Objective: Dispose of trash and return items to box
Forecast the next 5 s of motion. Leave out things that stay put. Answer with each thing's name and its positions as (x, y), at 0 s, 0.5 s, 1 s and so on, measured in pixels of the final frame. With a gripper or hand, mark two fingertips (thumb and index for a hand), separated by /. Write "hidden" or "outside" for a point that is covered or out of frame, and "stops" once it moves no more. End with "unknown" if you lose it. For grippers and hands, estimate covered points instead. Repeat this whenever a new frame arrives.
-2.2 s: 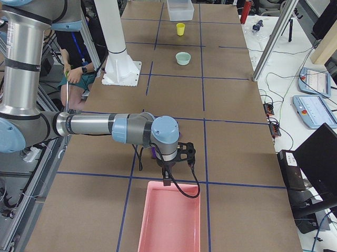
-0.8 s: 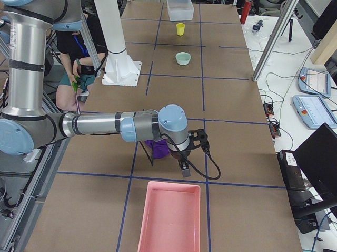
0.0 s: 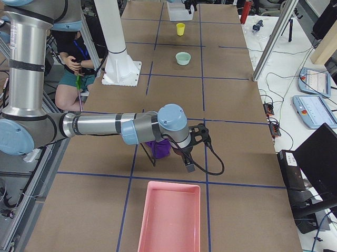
yellow cup: (181, 29) (181, 29) (181, 29) (180, 27) (179, 20) (179, 12) (179, 3) (178, 4) (177, 8) (176, 9) (176, 11)
robot's left gripper: (196, 14)/(190, 17) (189, 21)/(186, 25) (184, 26)/(182, 29) (182, 28)/(182, 28) (182, 18)/(182, 18) (184, 4)/(184, 4) outside/(182, 0) (182, 2)/(182, 2) (180, 8)/(179, 8) (179, 10)/(177, 11) (185, 6)/(178, 9)

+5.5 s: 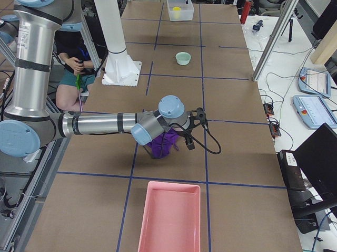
purple cloth: (163, 141) (163, 141) (163, 141) (163, 141) (164, 142) (167, 143) (173, 153) (173, 182) (173, 211) (174, 224) (174, 224)
hand on the left: (82, 64)/(83, 67) (82, 64)/(83, 67) outside outside outside (75, 56)/(76, 58) (76, 49)/(79, 48) (76, 48)/(79, 48) (77, 47)/(79, 48) stops
robot's left gripper: (194, 3)/(187, 7) (197, 2)/(190, 6) (199, 2)/(192, 6) (199, 2)/(192, 6) (200, 2)/(193, 6) (200, 2)/(193, 6) (200, 2)/(193, 5) (201, 1)/(194, 5) (203, 2)/(197, 5) (202, 14)/(197, 17) (193, 31)/(191, 34)
robot's right gripper: (187, 130)/(192, 146) (175, 126)/(181, 140) (169, 126)/(174, 137) (164, 131)/(168, 139) (166, 136)/(166, 137) (173, 136)/(173, 137) (180, 144)/(181, 145) (185, 183)/(186, 183) (177, 211)/(180, 217) (188, 182)/(196, 201) (191, 174)/(198, 193)

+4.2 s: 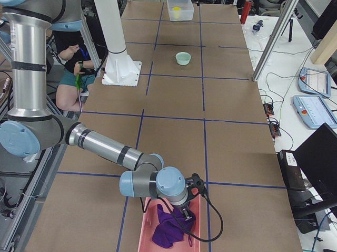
pale green bowl: (183, 58) (183, 58) (183, 58) (183, 58) (185, 52) (187, 46) (191, 26) (195, 2) (188, 0) (181, 1) (181, 3)
hand on the left: (77, 46)/(79, 48) (75, 46)/(78, 48) (74, 45)/(77, 48) (73, 44)/(76, 47) (73, 44)/(77, 46) (74, 43)/(78, 45) (73, 44)/(77, 46) (72, 45)/(75, 48) (72, 57)/(74, 60) (72, 70)/(73, 73) (75, 68)/(77, 72)
robot's left gripper: (204, 6)/(198, 9) (198, 22)/(194, 25) (189, 39)/(188, 44) (183, 52)/(184, 56) (183, 55)/(183, 56) (187, 46)/(187, 46) (198, 18)/(197, 18) outside outside outside (180, 1)/(180, 1)
robot's right gripper: (181, 200)/(187, 213) (192, 175)/(198, 194) stops

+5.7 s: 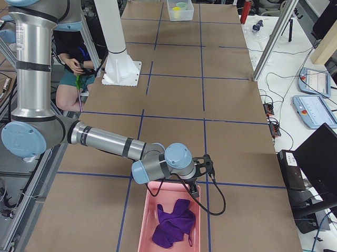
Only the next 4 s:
robot's left gripper: outside outside outside outside/(180, 1) stops
robot's right gripper: (192, 174)/(197, 193) (192, 171)/(196, 190) (184, 174)/(187, 193) (180, 162)/(180, 181) (171, 165)/(174, 183) stops

